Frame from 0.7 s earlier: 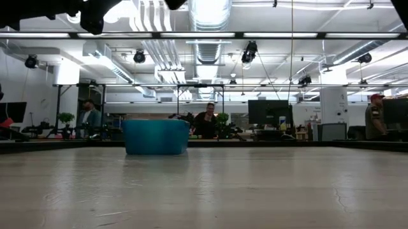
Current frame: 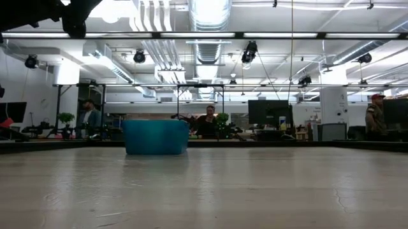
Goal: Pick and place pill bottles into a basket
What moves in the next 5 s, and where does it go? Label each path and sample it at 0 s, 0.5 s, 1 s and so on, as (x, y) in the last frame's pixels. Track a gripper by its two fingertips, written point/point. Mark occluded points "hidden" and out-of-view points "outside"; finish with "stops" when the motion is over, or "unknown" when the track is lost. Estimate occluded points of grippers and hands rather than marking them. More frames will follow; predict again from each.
robot's left gripper: (108, 3)/outside (107, 3)/outside (102, 8)/outside (100, 9)/outside (103, 23)/(94, 10) (108, 42)/(100, 32) (107, 56)/(102, 50) (102, 66)/(101, 66) (102, 66)/(102, 66) (103, 63)/(103, 63) (103, 63)/(103, 63)
robot's right gripper: outside outside outside outside outside (325, 32)/(316, 39) (322, 51)/(315, 56) (318, 58)/(318, 58) stops

